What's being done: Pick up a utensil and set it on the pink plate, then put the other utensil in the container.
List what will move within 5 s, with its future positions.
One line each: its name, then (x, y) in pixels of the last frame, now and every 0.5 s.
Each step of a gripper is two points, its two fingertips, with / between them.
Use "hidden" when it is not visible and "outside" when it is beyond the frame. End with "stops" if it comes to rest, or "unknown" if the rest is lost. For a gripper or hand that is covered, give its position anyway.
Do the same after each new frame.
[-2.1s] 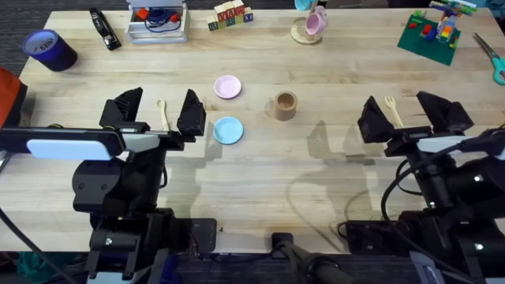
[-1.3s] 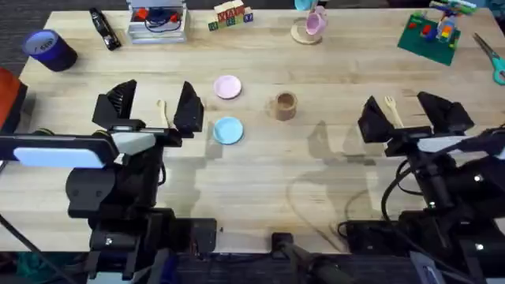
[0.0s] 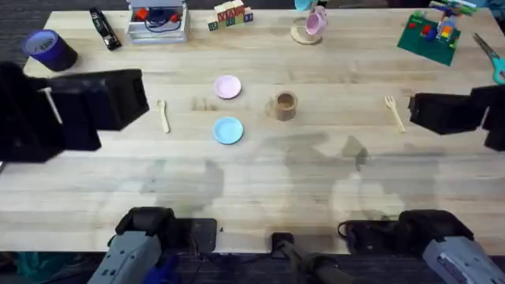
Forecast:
small wooden spoon: (163, 115) (163, 115) (163, 115) (163, 115) (163, 115) (163, 115) (163, 115) (163, 115) (164, 116) (166, 118) (174, 95)
left gripper: (103, 80)/(145, 88) (110, 96)/(159, 93) (114, 108)/(173, 100) (118, 121)/(188, 106) (129, 120)/(184, 105) (140, 121)/(185, 105) (149, 122)/(189, 109) (151, 121)/(188, 108) (158, 117)/(180, 109) (164, 114)/(171, 112) (171, 90)/(179, 88)

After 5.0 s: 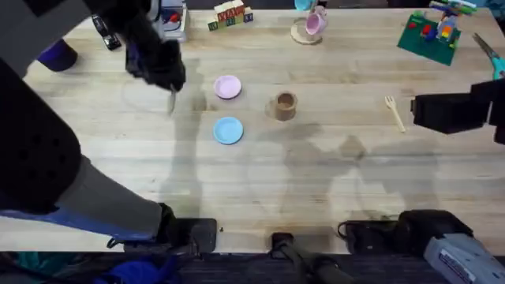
small wooden spoon: (174, 95) (198, 70) (211, 69) (220, 76) (231, 83) (229, 83) stops
left gripper: (171, 90)/(179, 88) (196, 67)/(203, 66) (209, 67)/(216, 67) (217, 74)/(225, 75) (229, 81)/(236, 83) (227, 81)/(234, 83) (224, 80)/(234, 82) (216, 79)/(241, 83) (205, 71)/(246, 76) (187, 54)/(239, 59) (162, 51)/(225, 51)

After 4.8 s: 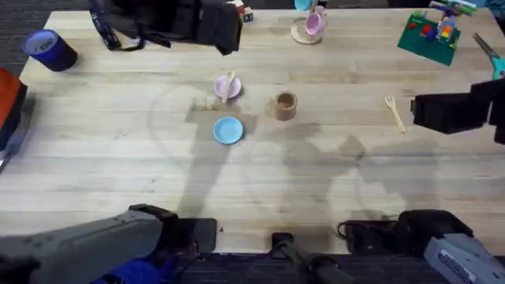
left gripper: (170, 46)/(233, 50) (150, 59)/(213, 51) (162, 68)/(213, 84) (174, 77)/(213, 116) (193, 77)/(221, 116) (208, 78)/(230, 113) (213, 77)/(231, 114) (217, 75)/(231, 117) stops
right gripper: (413, 110)/(466, 110) (413, 110)/(466, 110) (412, 112)/(465, 112) (412, 114)/(465, 114) (412, 114)/(465, 114) (412, 114)/(465, 114) (411, 112)/(462, 112) (409, 110)/(459, 111) (401, 107)/(451, 105) (392, 104)/(441, 103) (385, 102)/(431, 103)

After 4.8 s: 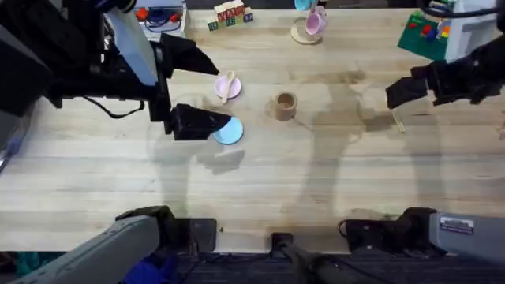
right gripper: (387, 102)/(435, 103) (380, 103)/(425, 104) (373, 105)/(415, 105) (368, 113)/(409, 113) (368, 112)/(408, 111) (368, 111)/(407, 110) (369, 110)/(406, 110) (375, 107)/(400, 108) (379, 105)/(397, 107) (380, 105)/(396, 107) (386, 109)/(393, 110)

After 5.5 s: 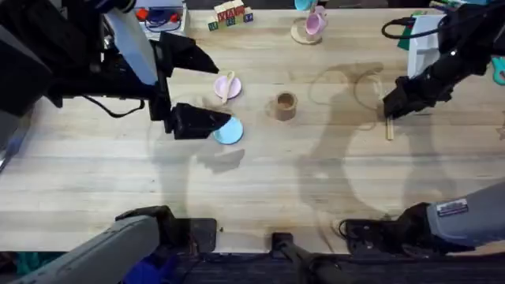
small wooden fork: (388, 119) (409, 95) (421, 59) (406, 33) (389, 21) (366, 27) (330, 45) (310, 61) (295, 71) (287, 69) (284, 76)
right gripper: (385, 115)/(392, 117) (405, 92)/(411, 92) (418, 53)/(423, 56) (403, 26)/(407, 29) (387, 14)/(390, 17) (365, 22)/(366, 25) (330, 42)/(329, 45) (310, 57)/(309, 61) (295, 68)/(294, 72) (287, 66)/(287, 70) (284, 73)/(284, 77)

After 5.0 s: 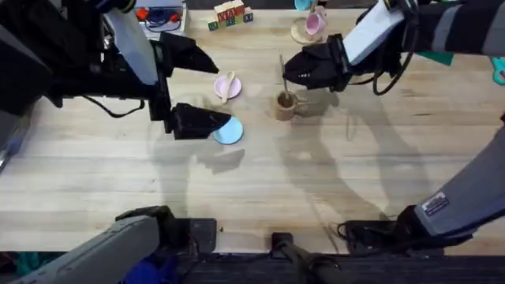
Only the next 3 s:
small wooden fork: (284, 76) (285, 80) (284, 84) (282, 91) (278, 95) stops
right gripper: (284, 73)/(284, 77) (285, 77)/(285, 80) (284, 81)/(284, 85) (282, 84)/(283, 94) (279, 74)/(285, 105) (286, 73)/(287, 99) (314, 67)/(304, 93)

